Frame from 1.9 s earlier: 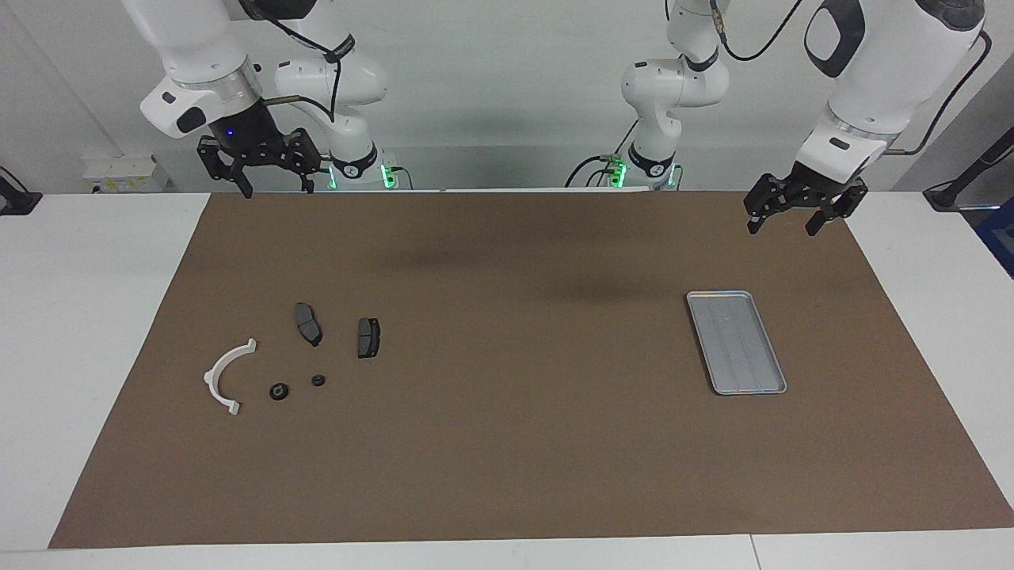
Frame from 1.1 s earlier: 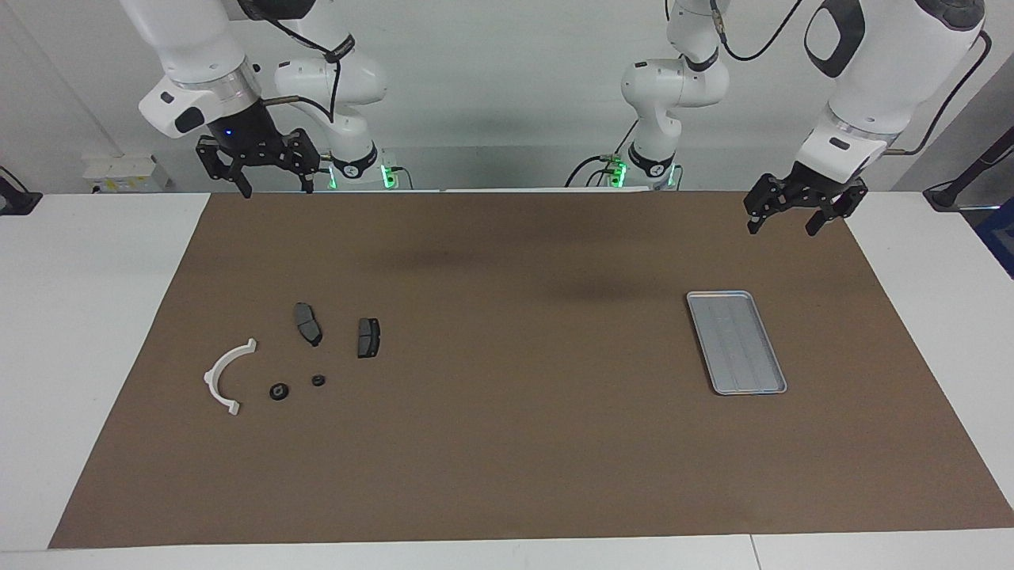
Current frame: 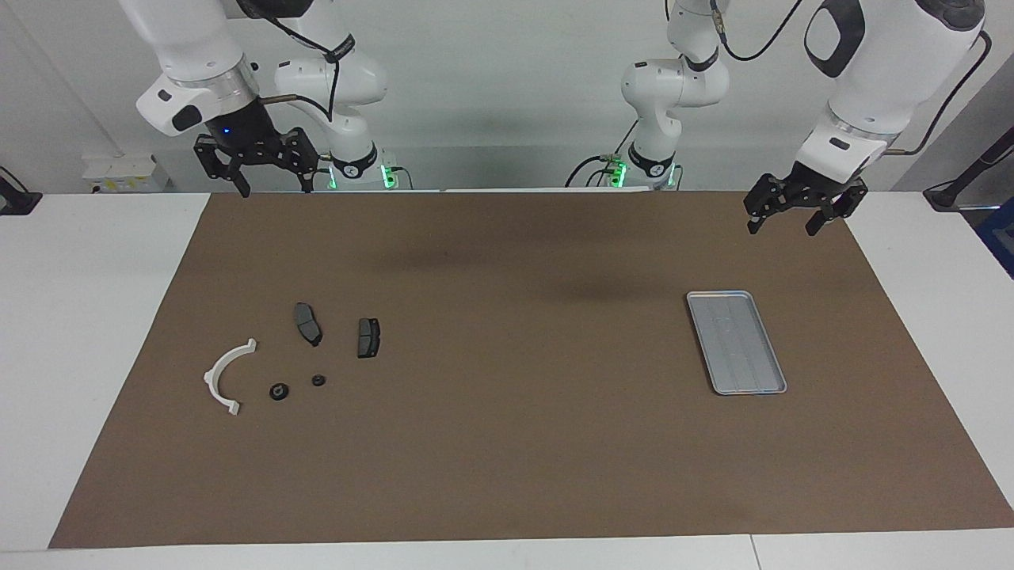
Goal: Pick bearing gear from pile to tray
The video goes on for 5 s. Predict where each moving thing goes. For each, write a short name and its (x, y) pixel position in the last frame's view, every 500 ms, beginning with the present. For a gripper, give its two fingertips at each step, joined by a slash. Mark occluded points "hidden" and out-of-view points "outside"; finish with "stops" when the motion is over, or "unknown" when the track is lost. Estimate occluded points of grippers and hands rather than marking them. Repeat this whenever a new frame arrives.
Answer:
robot's right gripper: (249, 193)/(306, 189) (244, 188)/(302, 185) (244, 188)/(302, 185) (244, 188)/(301, 185) (241, 188)/(298, 184) (239, 187)/(296, 184) (239, 187)/(297, 183) (244, 211)/(300, 209) (250, 255)/(303, 257) (264, 303)/(312, 310) (281, 340)/(326, 350)

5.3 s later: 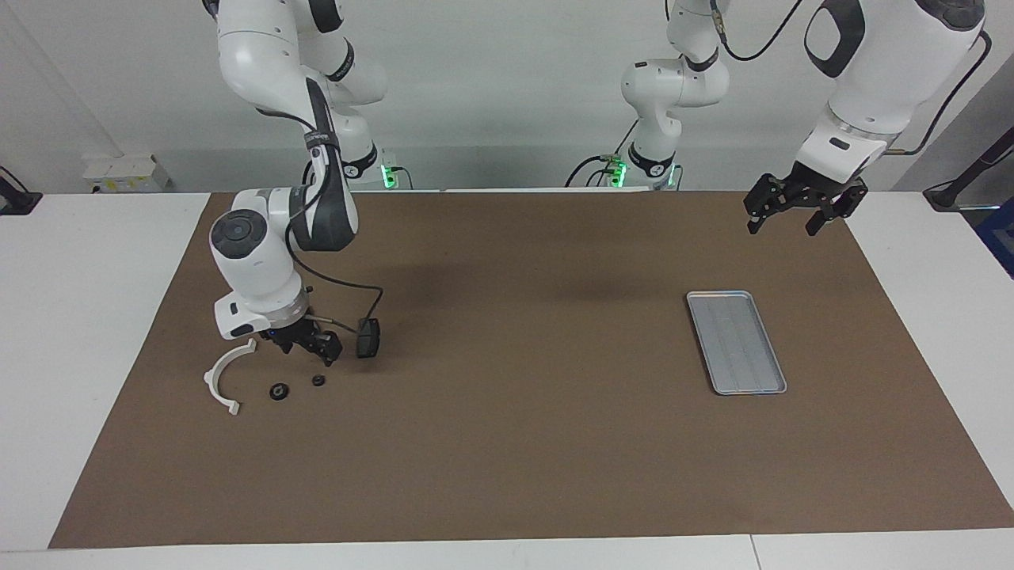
small black bearing gear: (318, 380) (318, 380) (318, 380) (318, 380) (318, 380) (318, 380) (318, 380) (318, 380) (314, 370) (308, 338) (336, 294)
robot's right gripper: (289, 351)/(328, 363) (294, 367)/(334, 380) (296, 375)/(335, 390) (300, 376)/(335, 390) (301, 376)/(334, 389) (305, 379)/(329, 389) (313, 383)/(324, 388) (314, 383)/(324, 387) (306, 373)/(317, 376) (297, 331)/(309, 335) (307, 274)/(321, 276)

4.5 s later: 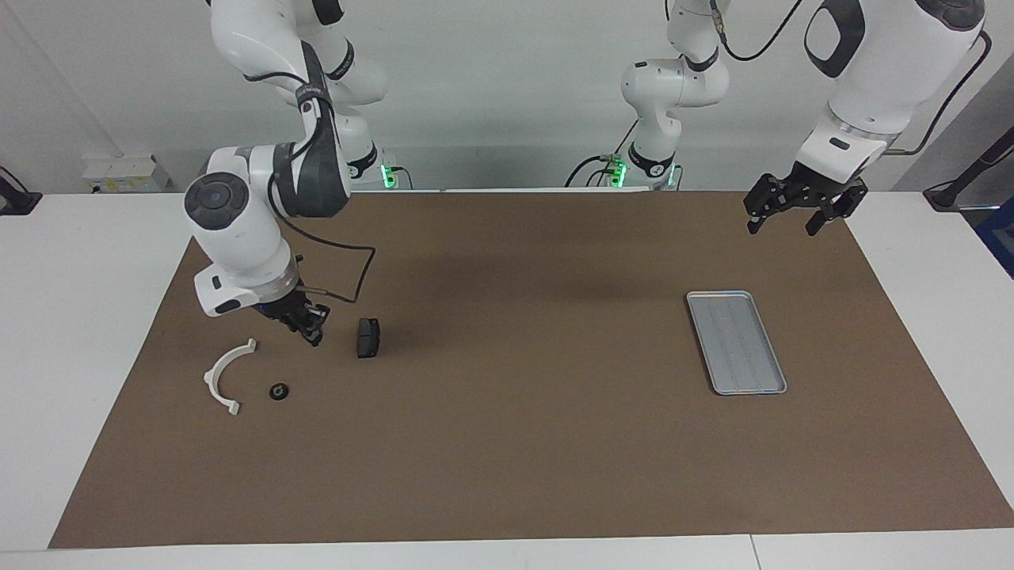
small black bearing gear: (307, 334) (339, 290) (370, 245) (438, 216) (488, 207) (514, 229) (511, 256) (507, 280) stops
robot's right gripper: (297, 326)/(309, 329) (309, 269)/(323, 271) (353, 243)/(367, 245) (431, 216)/(443, 219) (483, 203)/(495, 206) (511, 229)/(522, 232) (507, 260)/(517, 263) (501, 290)/(511, 293) (503, 292)/(512, 296) (498, 291)/(515, 297) (486, 283)/(523, 299)

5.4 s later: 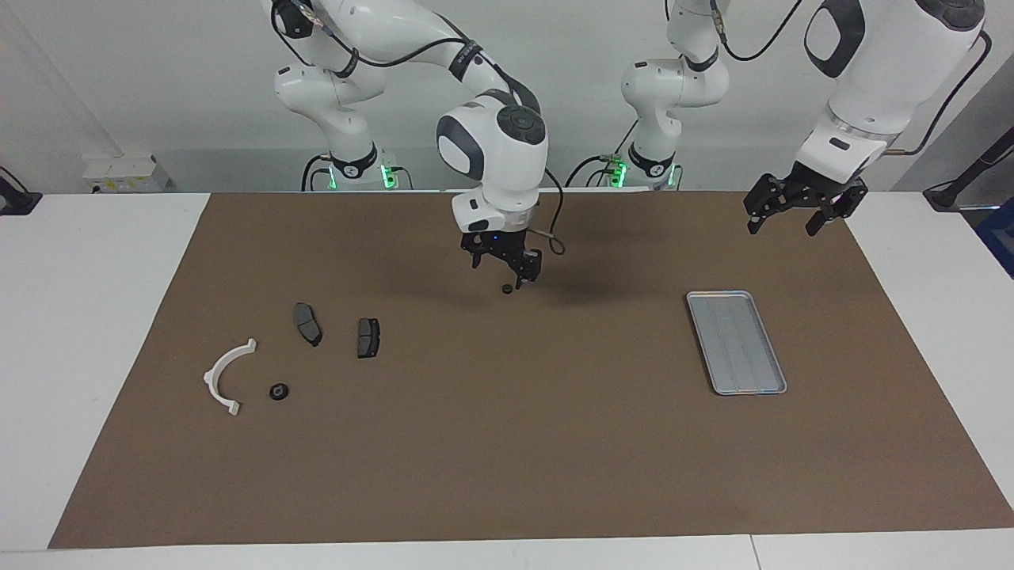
robot's left gripper: (755, 229)/(809, 230) (755, 229)/(809, 230) (753, 229)/(807, 230) (701, 240)/(751, 235) (578, 275)/(623, 267) (517, 289)/(557, 282) (497, 289)/(536, 283) (491, 289)/(530, 285) (485, 282)/(523, 279) stops
robot's right gripper: (478, 268)/(517, 287) (426, 248)/(472, 264) (338, 238)/(392, 247) (253, 257)/(310, 259) (235, 300)/(289, 304) (238, 349)/(290, 352) (240, 369)/(289, 375) (254, 380)/(298, 390) (258, 389)/(302, 399) stops

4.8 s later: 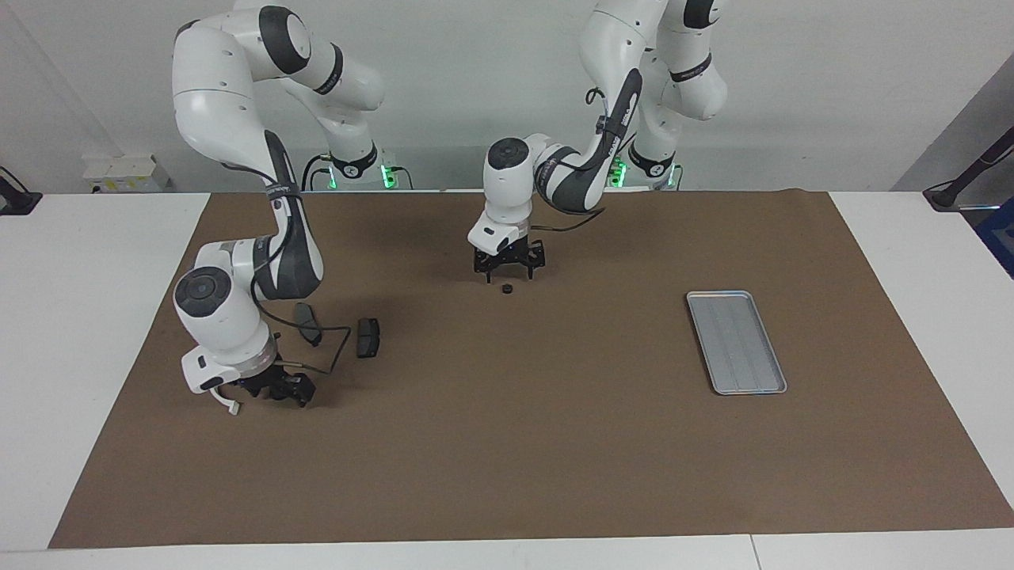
small black bearing gear: (507, 288) (507, 288) (507, 288) (514, 291) (545, 295) (673, 302) (784, 297) (756, 313) (739, 316) (731, 315) (727, 315)
larger black bearing gear: (279, 391) (279, 391) (279, 391) (279, 391) (279, 391) (279, 390) (276, 380) (268, 352) (288, 287) (355, 225) (438, 205)
robot's left gripper: (488, 282)/(526, 278) (484, 287)/(523, 283) (491, 292)/(526, 288) (501, 294)/(511, 293) (526, 303)/(536, 302) (675, 304)/(687, 303) (790, 299)/(802, 299) (754, 316)/(765, 317) (732, 320)/(743, 321) (727, 319)/(738, 319) (724, 318)/(734, 318)
robot's right gripper: (258, 394)/(301, 404) (258, 394)/(301, 404) (257, 395)/(300, 404) (262, 395)/(300, 404) (272, 400)/(291, 404) (272, 399)/(288, 403) (270, 389)/(286, 392) (261, 358)/(279, 361) (278, 292)/(298, 295) (345, 228)/(366, 229) (434, 210)/(452, 213)

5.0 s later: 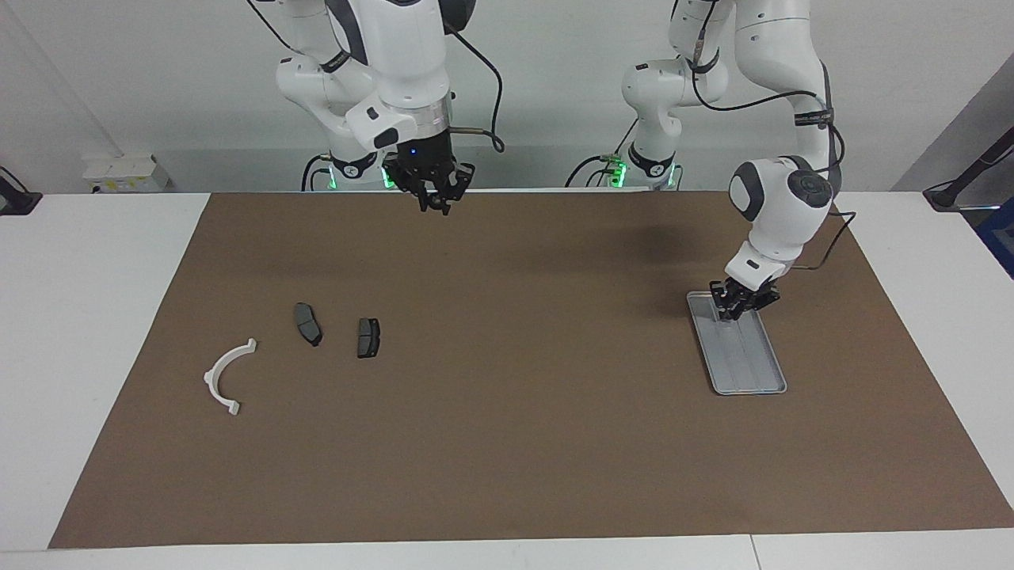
larger black bearing gear: (434, 203) (478, 227) (495, 260) (493, 276) (491, 290) (488, 305) stops
robot's left gripper: (724, 318)/(735, 318) (721, 319)/(732, 320) (717, 319)/(737, 320) (715, 320)/(746, 321) (717, 321)/(747, 322) (709, 322)/(739, 324) (703, 326)/(735, 327) (714, 327)/(750, 328) (715, 328)/(750, 328) (625, 321)/(659, 318) (528, 303)/(562, 297)
robot's right gripper: (429, 209)/(447, 212) (470, 234)/(487, 238) (489, 267)/(504, 270) (487, 289)/(502, 292) (482, 303)/(496, 307) (481, 313)/(495, 316) (482, 314)/(497, 317) (483, 315)/(497, 318) (466, 312)/(502, 323) (437, 305)/(480, 318) (356, 275)/(408, 281)

